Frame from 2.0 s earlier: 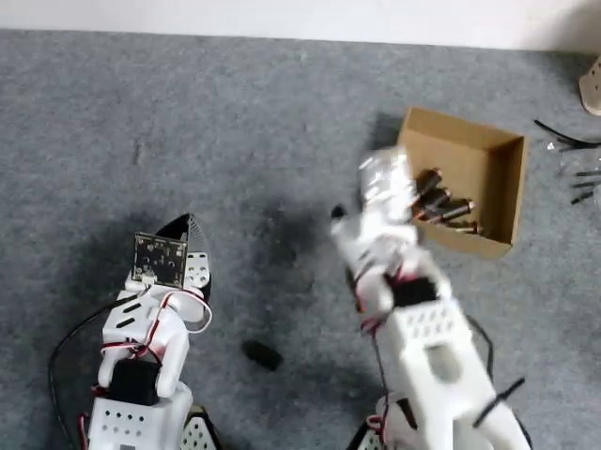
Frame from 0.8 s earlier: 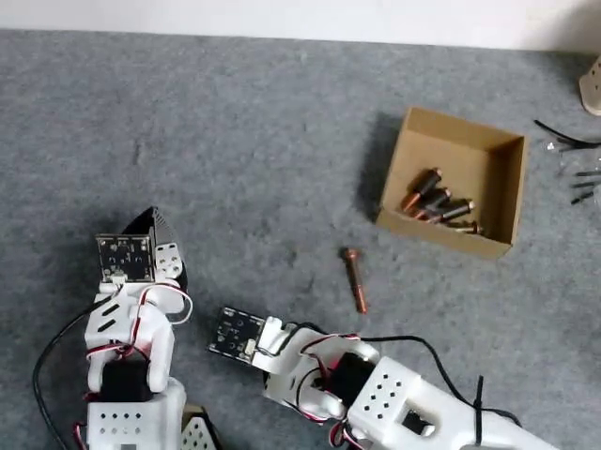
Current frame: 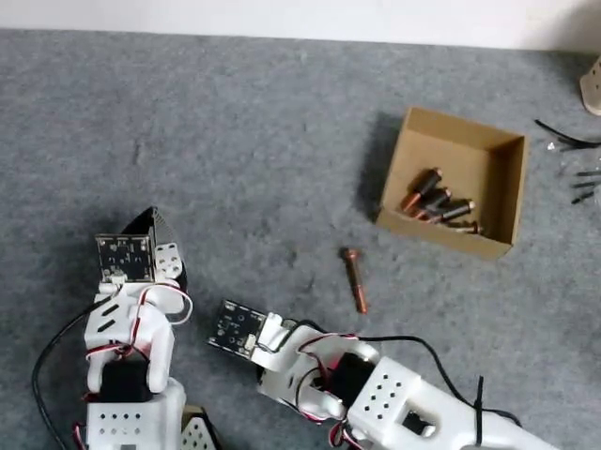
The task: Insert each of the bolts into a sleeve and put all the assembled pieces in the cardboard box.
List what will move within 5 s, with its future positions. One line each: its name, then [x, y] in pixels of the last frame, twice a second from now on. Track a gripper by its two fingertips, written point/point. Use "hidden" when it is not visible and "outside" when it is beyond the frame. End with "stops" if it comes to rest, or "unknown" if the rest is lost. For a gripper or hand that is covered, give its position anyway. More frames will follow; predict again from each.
black sleeve: hidden hidden hidden hidden hidden [342, 265] [380, 260] [398, 253] [415, 247] [429, 242] [430, 241]
left gripper: [151, 206]/[156, 207] [151, 206]/[156, 207] [151, 206]/[156, 207] [151, 206]/[156, 207] [151, 206]/[157, 207] [214, 214]/[221, 215] [251, 226]/[275, 233] [277, 240]/[305, 246] [303, 254]/[335, 258] [325, 267]/[359, 269] [327, 272]/[351, 273]
right gripper: [260, 374]/[278, 343] [261, 369]/[275, 346] [267, 349]/[279, 331] [276, 318]/[288, 304] [285, 288]/[298, 278] [334, 263]/[351, 259] [370, 259]/[392, 256] [387, 251]/[409, 250] [404, 243]/[427, 244] [417, 236]/[442, 239] [418, 235]/[442, 238]

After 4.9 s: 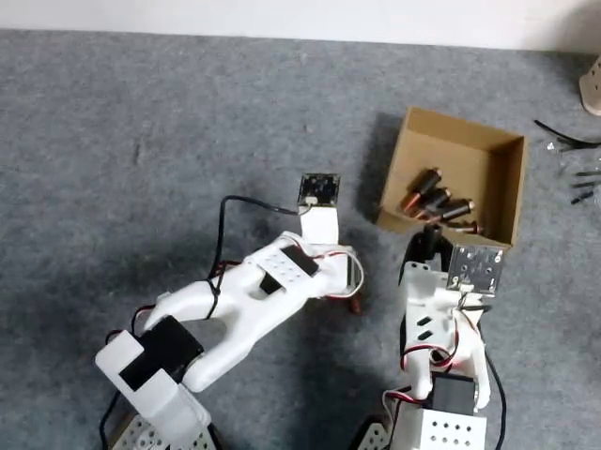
black sleeve: [430, 241] [430, 241] [419, 223] [383, 230] [348, 238] [323, 243] [314, 246] [306, 247] [299, 249] stops
copper bolt: [350, 280] [329, 284] [316, 265] [302, 245] [288, 226] [281, 214] [286, 216] [279, 213] stops
left gripper: [328, 273]/[355, 273] [326, 270]/[337, 272] [314, 253]/[325, 257] [294, 230]/[309, 233] [275, 208]/[294, 209] [263, 195]/[285, 195] [264, 196]/[285, 195] [256, 193]/[277, 190] [248, 190]/[270, 186] stops
right gripper: [418, 235]/[442, 238] [418, 235]/[442, 238] [407, 217]/[431, 217] [371, 227]/[395, 222] [336, 237]/[358, 228] [311, 245]/[332, 232] [301, 251]/[321, 232] [293, 254]/[312, 234] [286, 255]/[306, 235] stops

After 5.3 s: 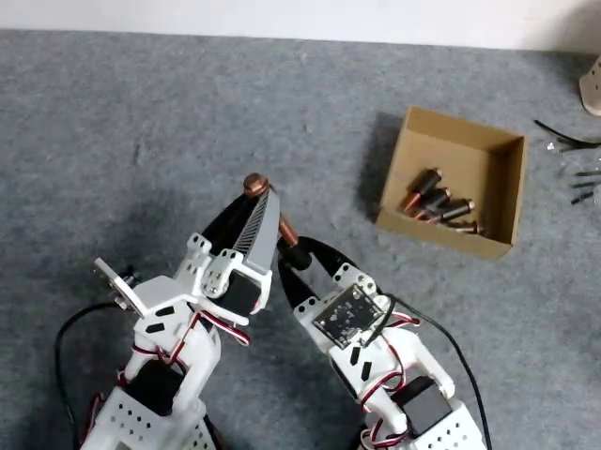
black sleeve: [294, 252] [301, 247] [293, 255] [300, 251] [305, 249] [311, 246] [322, 241] [336, 236] [393, 187] [439, 147] hidden
copper bolt: [274, 213] [274, 212] [260, 206] [284, 223] [297, 234] [305, 237] [320, 238] [339, 240] [394, 190] [439, 150] hidden
left gripper: [250, 192]/[271, 188] [249, 191]/[270, 187] [235, 188]/[257, 182] [258, 203]/[281, 198] [271, 213]/[295, 208] [279, 217]/[304, 216] [258, 206]/[285, 204] [217, 186]/[245, 179] [205, 187]/[221, 185] [195, 189]/[201, 190] [195, 189]/[201, 191]
right gripper: [281, 260]/[301, 238] [287, 253]/[307, 233] [280, 262]/[300, 239] [287, 258]/[306, 235] [291, 257]/[310, 233] [298, 254]/[320, 233] [310, 246]/[333, 229] [323, 236]/[345, 221] [380, 187]/[403, 179] [431, 149]/[455, 148] [453, 155]/[480, 158]

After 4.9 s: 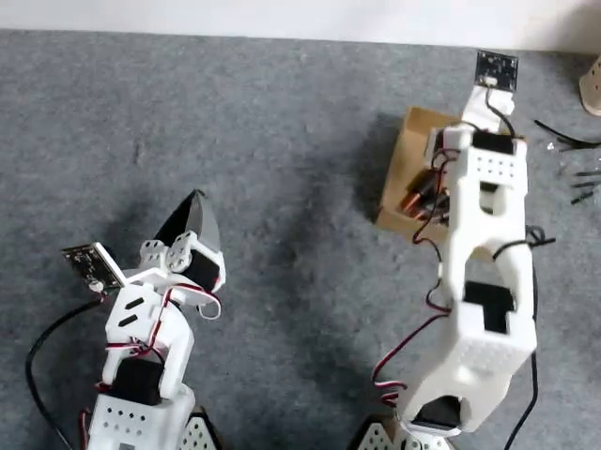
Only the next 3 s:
black sleeve: hidden [420, 179] hidden [401, 171] stops
copper bolt: hidden [416, 187] hidden [398, 178] stops
left gripper: [195, 189]/[201, 191] [195, 189]/[201, 191] [195, 192]/[201, 193] [209, 203]/[215, 203] [206, 239]/[213, 240] [200, 282]/[207, 283] [195, 316]/[202, 318]
right gripper: [454, 158]/[477, 161] [448, 141]/[491, 147] [387, 163]/[431, 158] [393, 217]/[427, 216] [394, 255]/[427, 255] [394, 289]/[427, 289] [393, 316]/[427, 316]

